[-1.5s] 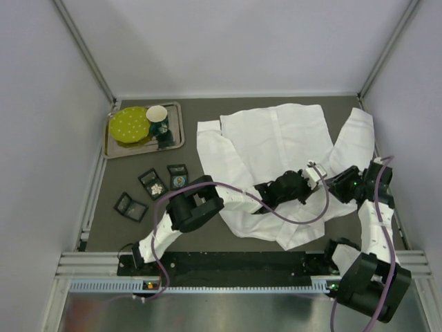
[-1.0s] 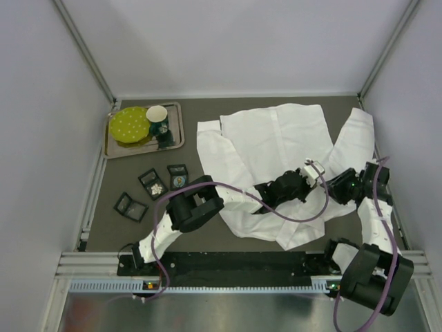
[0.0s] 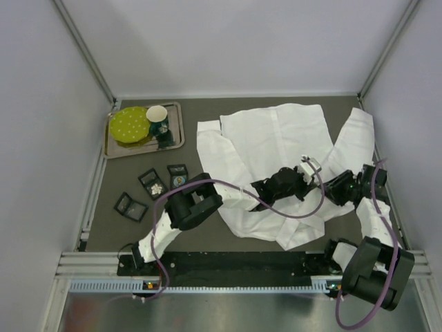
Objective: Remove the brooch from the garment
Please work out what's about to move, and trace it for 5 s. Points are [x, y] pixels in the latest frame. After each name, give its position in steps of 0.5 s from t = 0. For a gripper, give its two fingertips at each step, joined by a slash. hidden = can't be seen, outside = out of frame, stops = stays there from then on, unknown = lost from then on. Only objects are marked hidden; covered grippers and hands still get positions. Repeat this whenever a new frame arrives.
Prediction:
robot's right gripper: [319, 186]/[322, 191] [318, 183]/[321, 188] [318, 179]/[321, 184] [316, 181]/[319, 185] [315, 181]/[318, 185] [314, 176]/[316, 181] [312, 177]/[314, 183] [315, 174]/[317, 179] [315, 176]/[317, 182] [315, 174]/[316, 179] [315, 173]/[317, 178]

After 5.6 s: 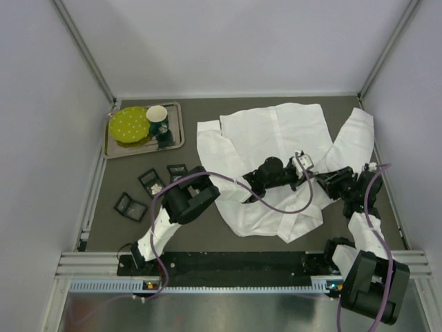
robot's left gripper: [316, 177]/[316, 177] [314, 176]/[315, 176] [315, 170]/[316, 171] [317, 172]/[317, 173] [315, 175]/[316, 175] [314, 176]/[315, 177] [315, 172]/[315, 173] [313, 173]/[313, 173] [315, 173]/[315, 174] [317, 179]/[318, 180] [314, 208]/[314, 208]
robot's right gripper: [315, 173]/[317, 178] [313, 171]/[314, 176] [315, 165]/[314, 170] [316, 168]/[317, 172] [315, 171]/[316, 176] [314, 172]/[315, 178] [315, 168]/[315, 173] [314, 168]/[313, 173] [315, 169]/[315, 174] [320, 177]/[323, 183] [325, 172]/[330, 179]

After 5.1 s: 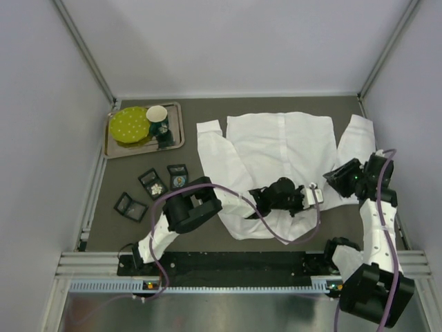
small round brooch: hidden hidden hidden hidden [275, 163] [248, 169] [231, 157] [234, 156] [236, 157] stops
robot's left gripper: [314, 205]/[314, 205] [311, 190]/[311, 191] [308, 188]/[308, 189] [302, 171]/[303, 171] [273, 166]/[273, 166] [247, 171]/[247, 171] [229, 155]/[229, 155] [233, 154]/[233, 154] [234, 155]/[234, 155] stops
robot's right gripper: [325, 175]/[329, 182] [319, 181]/[322, 186] [318, 182]/[321, 187] [310, 175]/[316, 180] [295, 166]/[303, 170] [282, 139]/[290, 143] [271, 135]/[286, 139] [254, 171]/[261, 169] [245, 169]/[247, 165] [242, 162]/[243, 159] [238, 160]/[238, 160]

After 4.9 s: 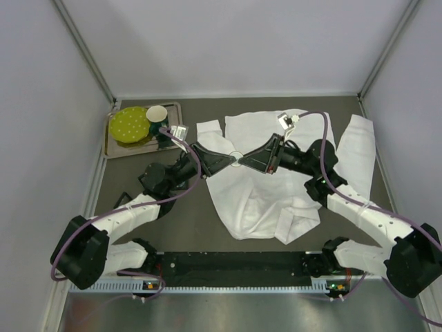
small round brooch: [236, 159] [236, 160] [236, 161] [235, 161] [234, 159] [233, 157] [231, 156] [228, 155] [224, 154] [220, 152] [219, 151]
robot's left gripper: [235, 157]/[235, 157] [230, 158]/[231, 160] [232, 159]/[232, 160] [232, 158]/[232, 158] [231, 156]/[231, 156] [229, 153]/[229, 153] [227, 152]/[227, 152] [225, 152]/[225, 152] [219, 151]/[219, 151] [216, 150]/[216, 150] [215, 149]/[215, 149]
robot's right gripper: [239, 160]/[239, 159] [239, 160]/[239, 160] [239, 161]/[239, 161] [238, 163]/[238, 163] [238, 164]/[240, 162] [234, 166]/[235, 164] [231, 160]/[232, 157] [229, 156]/[230, 153] [221, 165]/[224, 160] [217, 160]/[220, 158] [215, 157]/[218, 155]

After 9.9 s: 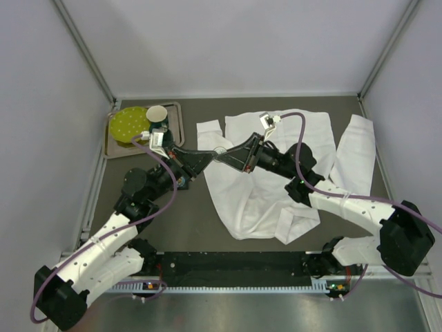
small round brooch: [220, 154] [220, 153] [219, 154] [218, 156] [214, 157] [210, 152] [204, 148] [199, 151] [196, 164] [194, 168] [193, 171]
robot's left gripper: [215, 152]/[215, 152] [215, 152]/[215, 152] [216, 151]/[216, 151] [213, 153]/[213, 153] [210, 155]/[210, 155] [205, 150]/[205, 150] [199, 149]/[199, 149] [194, 152]/[194, 152] [190, 162]/[190, 162] [190, 168]/[190, 168] [189, 170]/[189, 170]
robot's right gripper: [217, 156]/[218, 155] [216, 157]/[216, 156] [216, 157]/[216, 156] [213, 157]/[213, 157] [211, 159]/[211, 159] [209, 152]/[209, 152] [216, 167]/[221, 163] [217, 175]/[226, 160] [197, 179]/[201, 168] [192, 177]/[194, 171] [193, 178]/[199, 165]

